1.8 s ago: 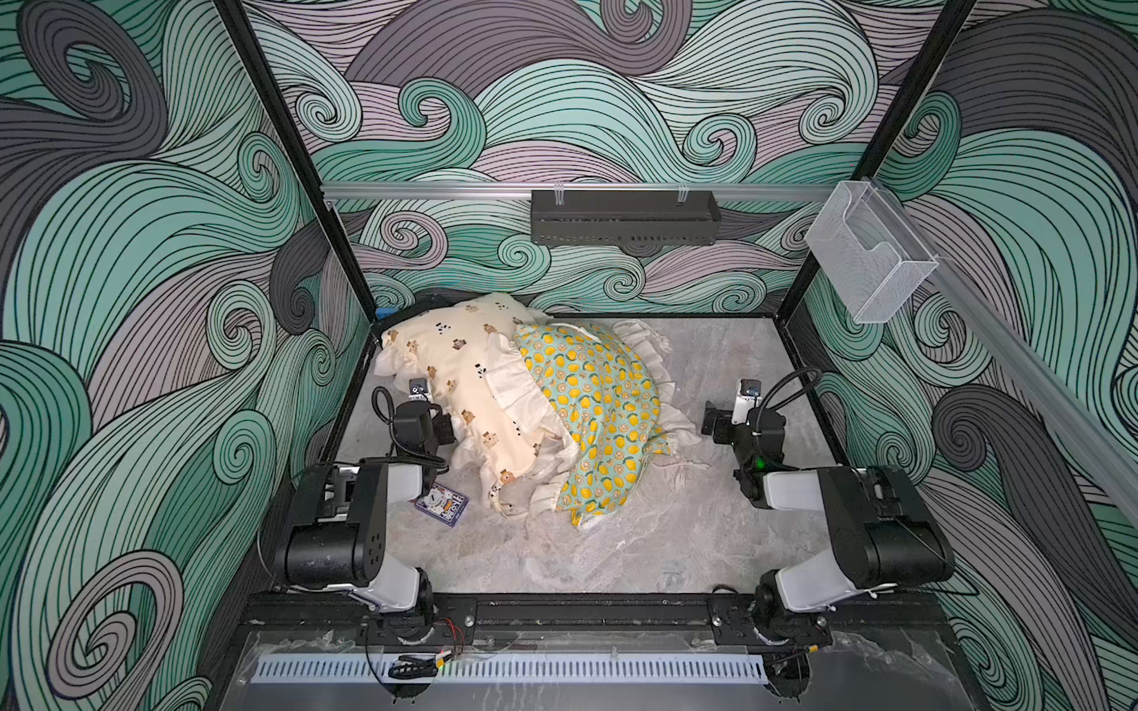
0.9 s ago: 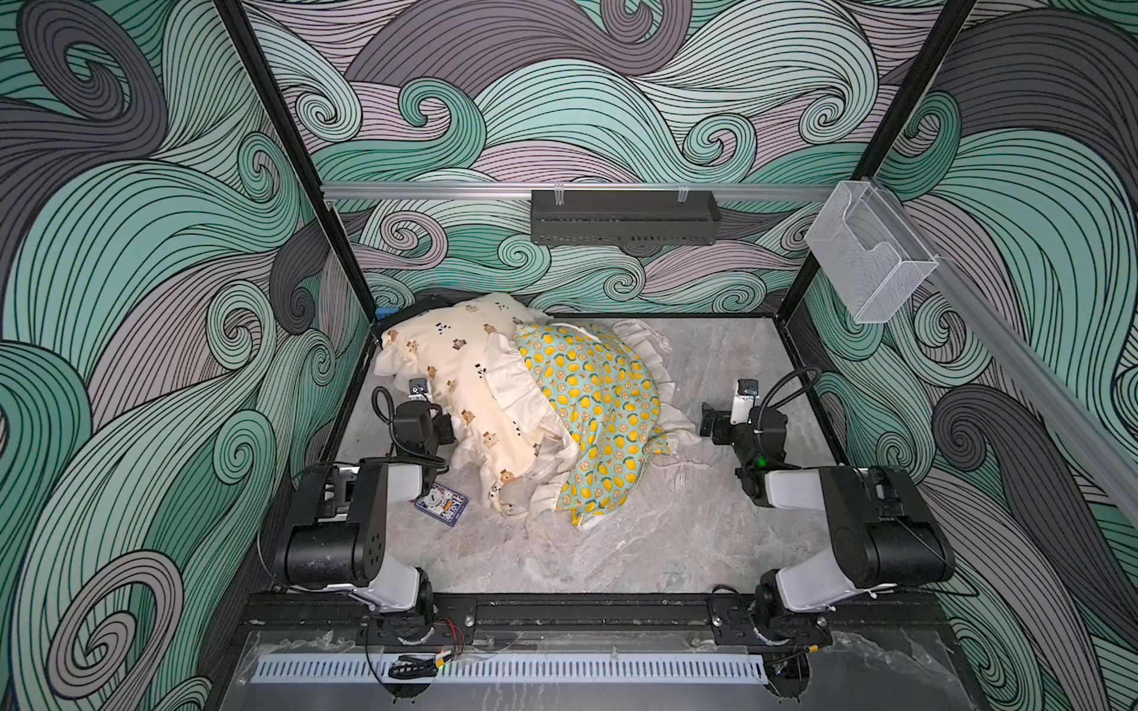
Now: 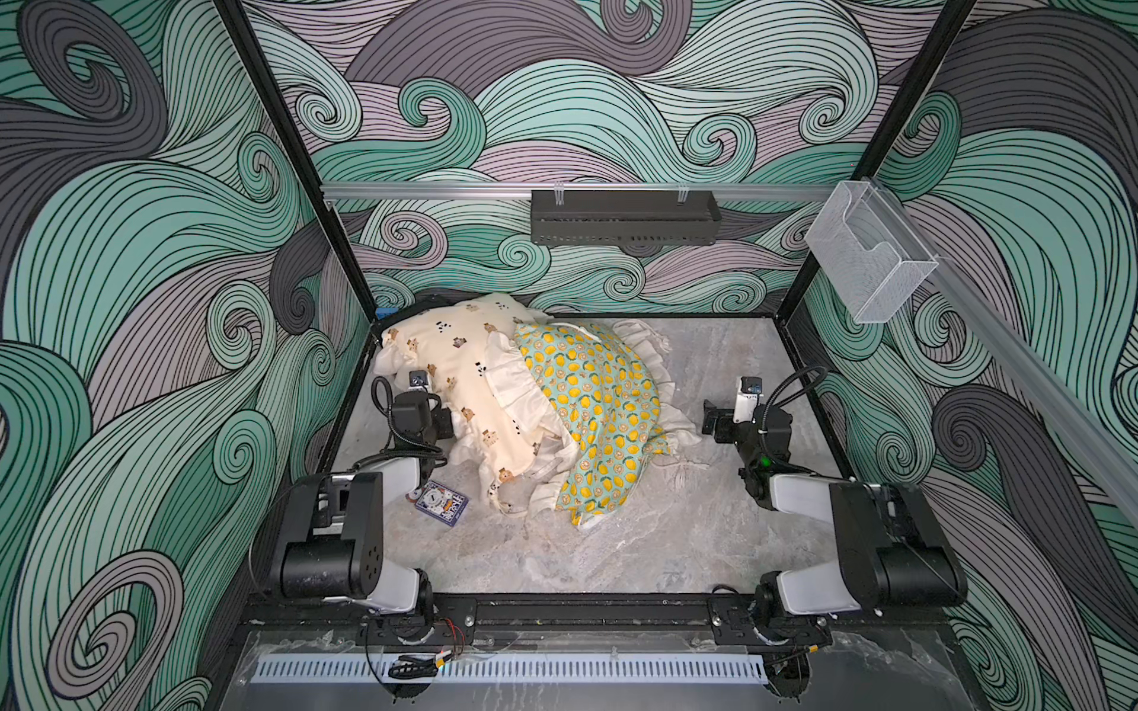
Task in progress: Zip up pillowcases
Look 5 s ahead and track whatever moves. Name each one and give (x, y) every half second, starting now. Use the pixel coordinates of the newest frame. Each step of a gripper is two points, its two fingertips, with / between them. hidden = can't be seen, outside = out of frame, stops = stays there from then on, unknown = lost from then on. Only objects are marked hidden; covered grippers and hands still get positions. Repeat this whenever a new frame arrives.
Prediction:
lemon-print pillow: (594, 409) (594, 409) (594, 409) (594, 409) (594, 409) (594, 409) (597, 409) (605, 411) (625, 407) (646, 404) (663, 402)
robot's left gripper: (413, 409)/(456, 405) (397, 395)/(443, 385) (370, 400)/(412, 372) (418, 420)/(451, 392) (502, 466)/(538, 455) (534, 498)/(569, 495) (556, 480)/(590, 477) (574, 425)/(614, 422) (613, 372)/(653, 373) (601, 393)/(640, 396) (560, 455)/(595, 465)
robot's right gripper: (706, 402)/(748, 403) (736, 368)/(780, 380) (736, 379)/(770, 405) (695, 413)/(730, 435) (675, 466)/(709, 487) (661, 452)/(686, 470) (667, 440)/(679, 450) (685, 436)/(687, 438) (722, 421)/(723, 422) (740, 438)/(742, 440) (742, 456)/(744, 459)

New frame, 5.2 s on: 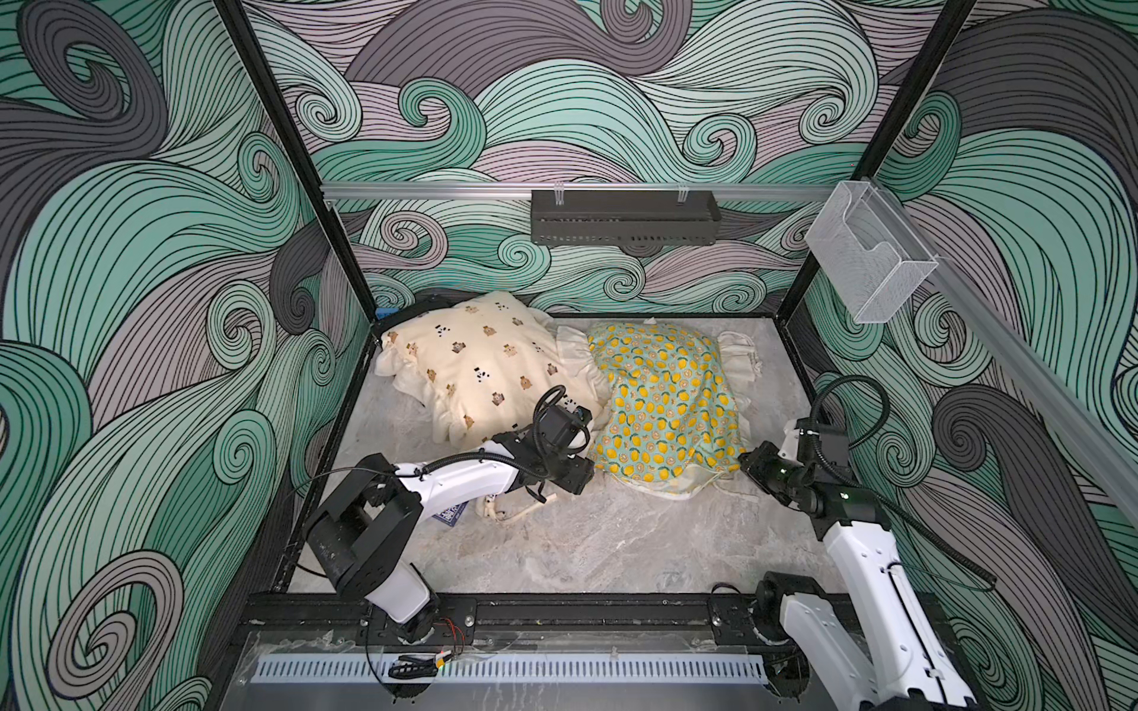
robot's left gripper: (565, 461)/(591, 475) (564, 460)/(585, 475) (573, 452)/(590, 467) (585, 459)/(592, 465) (594, 470)/(596, 471) (600, 486)/(601, 487) (602, 481)/(603, 481) stops
robot's right gripper: (742, 458)/(744, 460) (742, 454)/(744, 456) (738, 454)/(741, 456) (737, 453)/(739, 455) (741, 447)/(743, 449) (749, 453)/(752, 456) (729, 443)/(750, 454) (660, 488)/(678, 487) (625, 496)/(637, 491) (623, 485)/(633, 479) (619, 482)/(628, 476)

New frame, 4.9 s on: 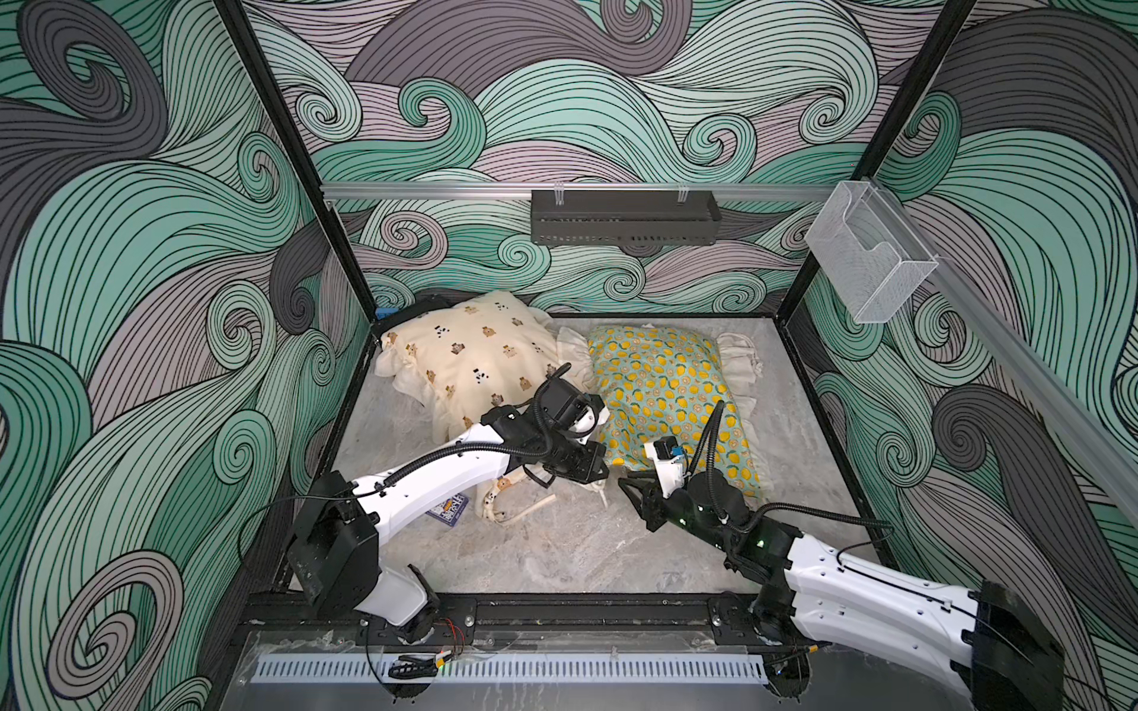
robot's left gripper: (605, 476)/(607, 477) (607, 478)/(609, 478) (607, 478)/(609, 479) (607, 478)/(609, 479) (608, 478)/(609, 478) (605, 471)/(607, 471) (598, 458)/(599, 459) (586, 450)/(588, 451) (570, 447)/(571, 447) (557, 443)/(559, 443) (548, 438)/(549, 438)
robot's right gripper: (619, 482)/(628, 476) (617, 480)/(626, 474) (619, 476)/(626, 471) (619, 473)/(622, 471) (624, 470)/(625, 470) (628, 472)/(629, 472) (635, 476)/(636, 476) (648, 487)/(648, 487) (663, 496)/(664, 496) (675, 506)/(676, 506) (687, 513)/(688, 513)

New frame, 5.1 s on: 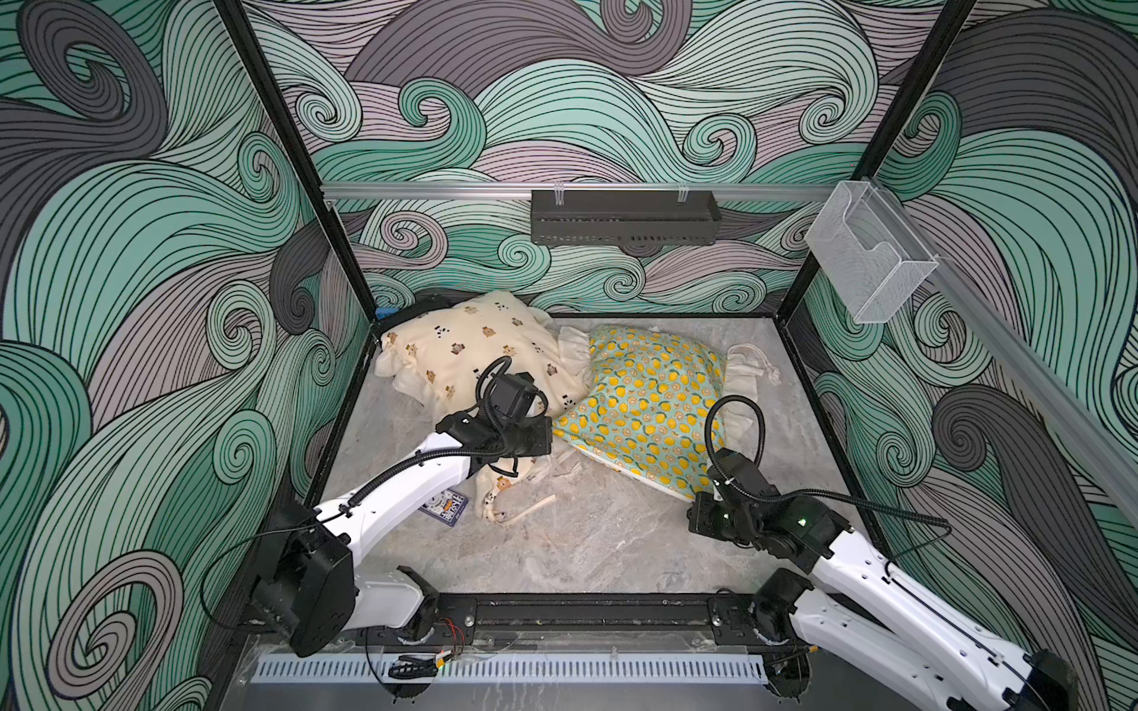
lemon-print pillow: (649, 407) (649, 410) (650, 412) (651, 412) (653, 412) (662, 407) (698, 408) (718, 419) (717, 434) (715, 437) (717, 425)
robot's left gripper: (547, 437)/(548, 437) (546, 437)/(548, 437) (553, 441)/(554, 441) (555, 444)/(557, 444) (560, 445)/(561, 445) (580, 439)/(581, 439) (637, 459)/(638, 459) (672, 476)/(674, 476) (630, 470)/(653, 477) (558, 437)/(601, 447) (520, 431)/(564, 436)
robot's right gripper: (690, 515)/(691, 515) (701, 521)/(703, 522) (690, 484)/(721, 495) (690, 451)/(725, 472) (689, 449)/(709, 463) (721, 430)/(722, 431) (786, 409)/(787, 409) (788, 413)/(791, 418) (761, 391)/(785, 414) (652, 433)/(678, 444) (650, 409)/(677, 419)

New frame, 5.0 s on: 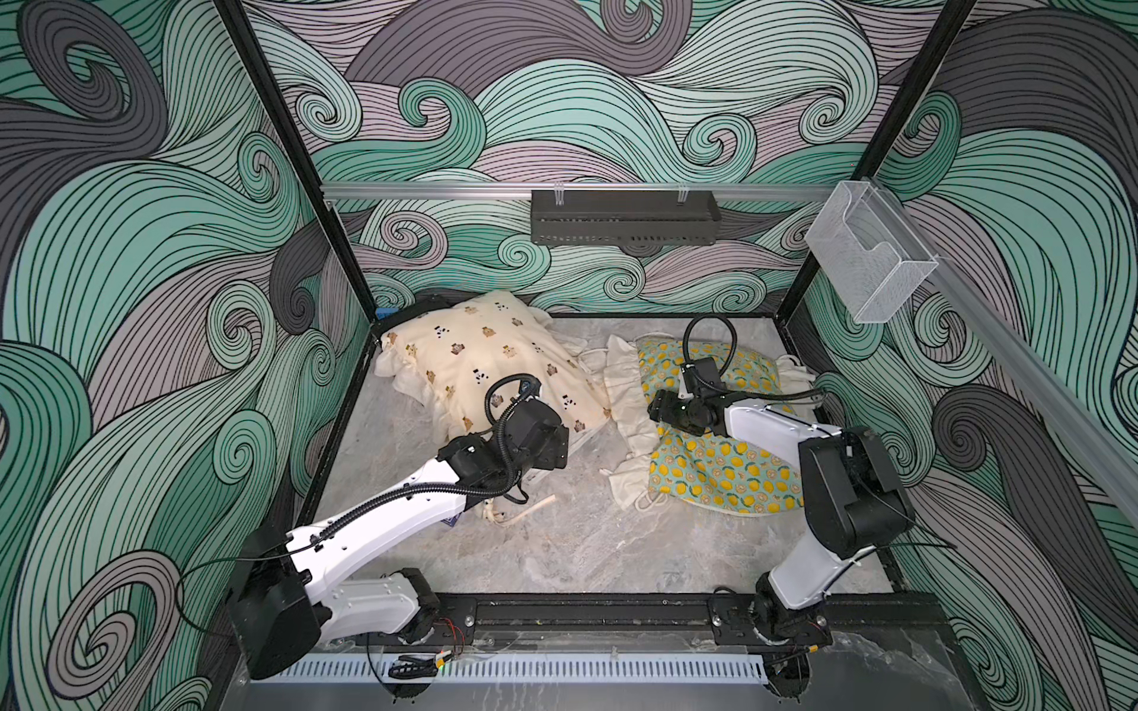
robot's left gripper: (520, 431)/(564, 436) (506, 430)/(549, 432) (495, 436)/(538, 436) (483, 463)/(525, 461) (485, 489)/(511, 487) (485, 497)/(510, 498) (482, 498)/(497, 499) (492, 489)/(496, 490) (502, 479)/(505, 480) stops
robot's right gripper: (650, 409)/(677, 419) (663, 398)/(691, 406) (641, 413)/(673, 418) (636, 466)/(669, 469) (647, 477)/(683, 476) (634, 481)/(670, 478) (632, 479)/(669, 476) (619, 476)/(654, 471) (568, 485)/(590, 475) (533, 490)/(544, 484) (522, 489)/(533, 484)

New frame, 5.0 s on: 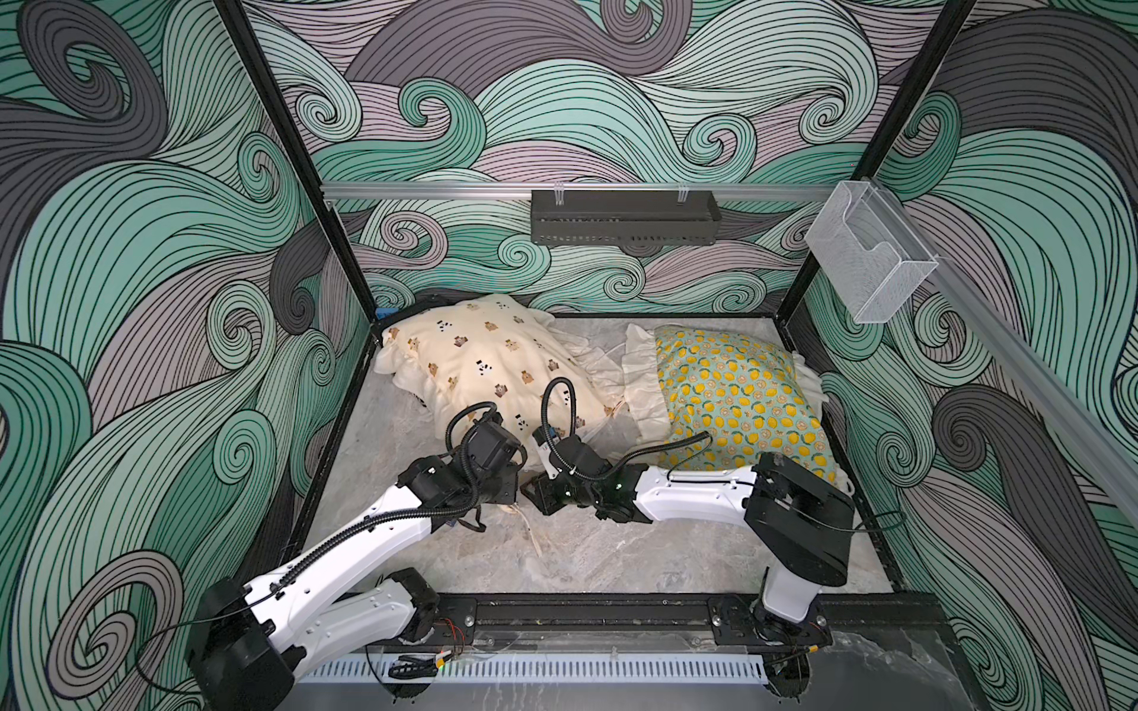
robot's left gripper: (502, 477)/(505, 477) (500, 479)/(503, 479) (500, 477)/(503, 478) (499, 477)/(502, 477) (499, 477)/(502, 477) (498, 476)/(502, 476) (495, 471)/(498, 471) (489, 465)/(492, 465) (483, 464)/(486, 463) (475, 462)/(479, 461) (466, 461)/(469, 460)
robot's right gripper: (522, 489)/(533, 484) (518, 480)/(531, 473) (516, 474)/(527, 468) (514, 474)/(523, 469) (513, 473)/(519, 469) (518, 471)/(519, 471) (522, 471)/(523, 470) (527, 474)/(527, 474) (536, 470)/(536, 470) (546, 465)/(547, 465) (559, 465)/(560, 464)

